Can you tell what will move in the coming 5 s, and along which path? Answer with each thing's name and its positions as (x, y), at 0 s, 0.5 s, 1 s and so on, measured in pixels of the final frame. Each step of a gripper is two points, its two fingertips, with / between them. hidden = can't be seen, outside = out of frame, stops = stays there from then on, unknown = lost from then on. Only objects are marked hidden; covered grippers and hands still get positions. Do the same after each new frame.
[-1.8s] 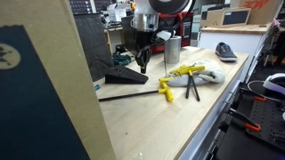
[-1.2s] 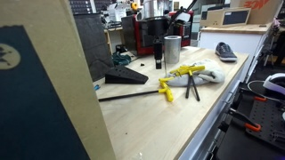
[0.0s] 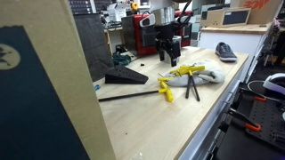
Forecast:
gripper: (163, 61)/(174, 66) (162, 70)/(174, 75) (168, 77)/(176, 80) (167, 77)/(173, 80) (160, 73)/(170, 80) (160, 77)/(164, 81) (160, 79)/(160, 79) (160, 78)/(162, 80) (161, 76)/(163, 80) stops

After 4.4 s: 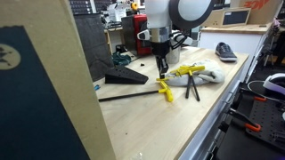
small yellow T-handle hex key: (164, 78) (164, 79) (164, 79) (164, 79) (163, 79) (163, 79) (163, 79) (163, 79) (163, 75) (164, 69) (170, 64)
gripper: (162, 78)/(162, 78) (162, 77)/(163, 80) (163, 73)/(164, 81) (163, 77)/(162, 82) (160, 79)/(160, 79) (158, 78)/(158, 79) (159, 78)/(157, 83) (157, 80)/(157, 82) (156, 78)/(156, 80) (154, 70)/(155, 71) (163, 69)/(165, 70)

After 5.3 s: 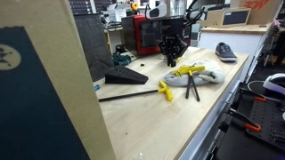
small yellow T-handle hex key: (174, 61) (178, 61) (182, 62) (186, 61) (187, 58) (183, 55) (181, 57) (179, 68) (176, 79) (175, 82) (175, 82)
gripper: (170, 66)/(173, 66) (177, 64)/(181, 64) (182, 67)/(185, 67) (183, 65)/(187, 66) (180, 63)/(183, 64) (174, 58)/(175, 59) (173, 59)/(172, 60) (172, 60)/(169, 61) (159, 64)/(154, 66) (154, 71)/(156, 72) (159, 69)/(169, 71)

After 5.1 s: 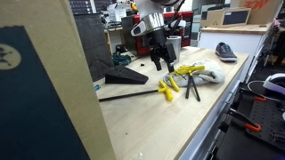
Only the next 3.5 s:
gripper: (160, 71)/(171, 72) (166, 75)/(179, 76) (169, 75)/(182, 76) (169, 63)/(180, 64) (172, 46)/(176, 47) (174, 36)/(173, 36) (176, 30)/(173, 31) (176, 27)/(173, 28)

